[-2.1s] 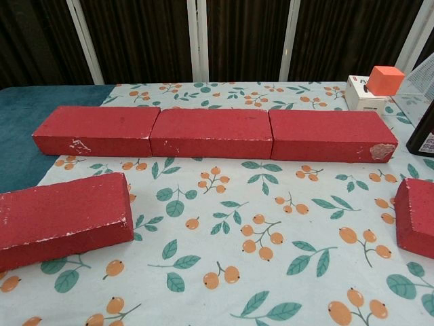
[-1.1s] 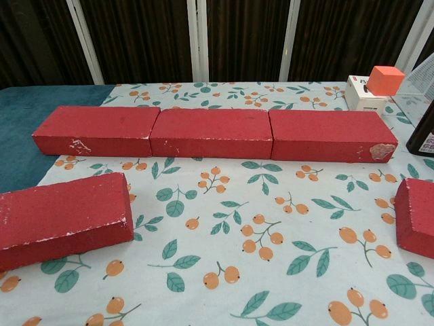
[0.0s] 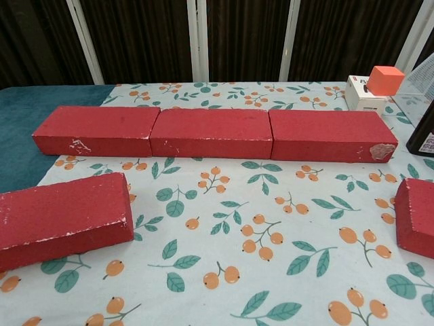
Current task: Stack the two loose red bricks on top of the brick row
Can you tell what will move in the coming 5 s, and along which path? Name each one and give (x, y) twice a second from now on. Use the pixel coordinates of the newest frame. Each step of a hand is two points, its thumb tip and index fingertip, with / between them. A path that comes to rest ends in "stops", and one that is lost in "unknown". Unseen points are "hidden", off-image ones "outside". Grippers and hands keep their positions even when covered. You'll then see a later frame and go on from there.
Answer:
red brick: (419, 217) (419, 217) (420, 216) (420, 212) (417, 179) (381, 111) (286, 92) (275, 96) (267, 102) (266, 100) (266, 104)
right robot hand: outside outside outside outside outside (382, 135)/(353, 71) (271, 109)/(258, 54) (262, 117)/(240, 68) (253, 121)/(234, 76) (251, 119)/(236, 76) (251, 122)/(238, 79)

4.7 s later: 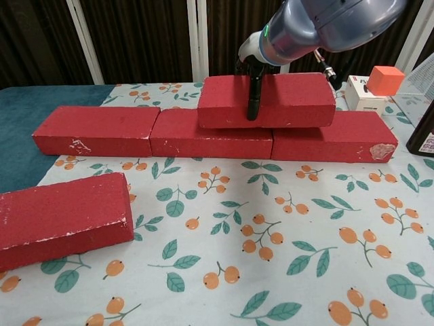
red brick: (267, 101) (265, 107) (263, 112) stops
right robot hand: (252, 119)/(237, 76) (250, 124)/(238, 82) (248, 129)/(237, 87) (248, 130)/(237, 88) (248, 131)/(237, 89) (249, 131)/(238, 89) (251, 130)/(238, 88) (249, 125)/(236, 82) (260, 102)/(243, 55) (368, 92)/(346, 20) outside

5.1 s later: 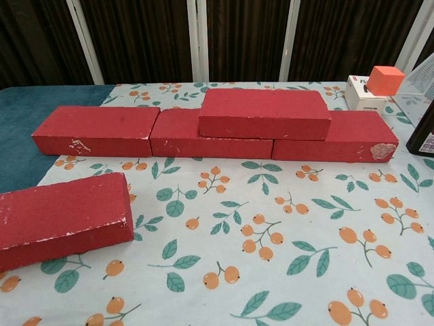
red brick: (54, 221) (54, 221) (54, 221) (54, 221) (54, 221) (54, 221) (54, 221) (55, 221) (56, 219) (55, 210) (56, 171)
left robot hand: outside outside outside (10, 208)/(57, 134) (27, 238)/(71, 164) (31, 253)/(77, 177) (33, 254)/(77, 178) (33, 250)/(74, 174) (38, 249)/(76, 175) (37, 239)/(73, 170) (39, 196)/(75, 132)

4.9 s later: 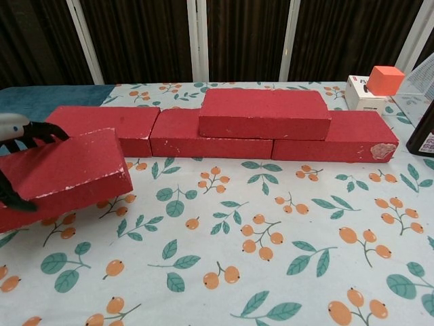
red brick: (53, 179) (68, 136) (84, 67) (106, 67) (113, 84) (121, 95) (126, 100) (131, 104) (135, 106) (139, 109) (142, 111)
left robot hand: (35, 208)/(68, 139) (53, 150)/(105, 102) (77, 77)/(113, 38) (98, 80)/(132, 35) (105, 95)/(140, 52) (113, 106)/(149, 66) (118, 111)/(155, 73) (123, 115)/(160, 78) (127, 117)/(165, 82) (132, 119)/(170, 85) (134, 122)/(172, 88)

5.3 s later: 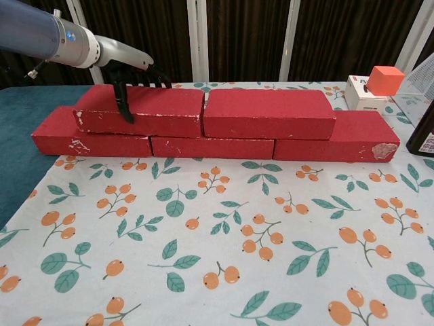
left robot hand: (132, 122)/(170, 88) (135, 120)/(171, 86) (136, 120)/(172, 86) (138, 122)/(174, 88) (139, 123)/(174, 88) (136, 122)/(174, 88) (136, 124)/(174, 87) (136, 120)/(173, 85) (131, 110)/(167, 71) (111, 93)/(148, 50) (81, 96)/(104, 61)

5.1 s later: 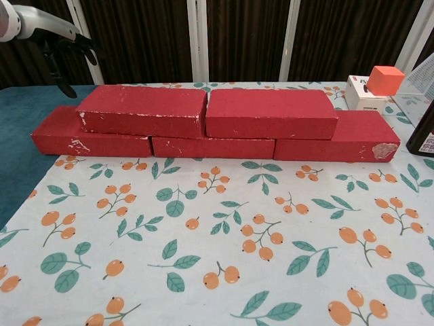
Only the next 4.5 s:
left robot hand: (75, 96)/(96, 64) (66, 103)/(90, 69) (51, 108)/(64, 90) (53, 116)/(71, 96) (57, 120)/(75, 100) (61, 124)/(80, 103) (61, 125)/(78, 104) (56, 123)/(71, 105) outside outside

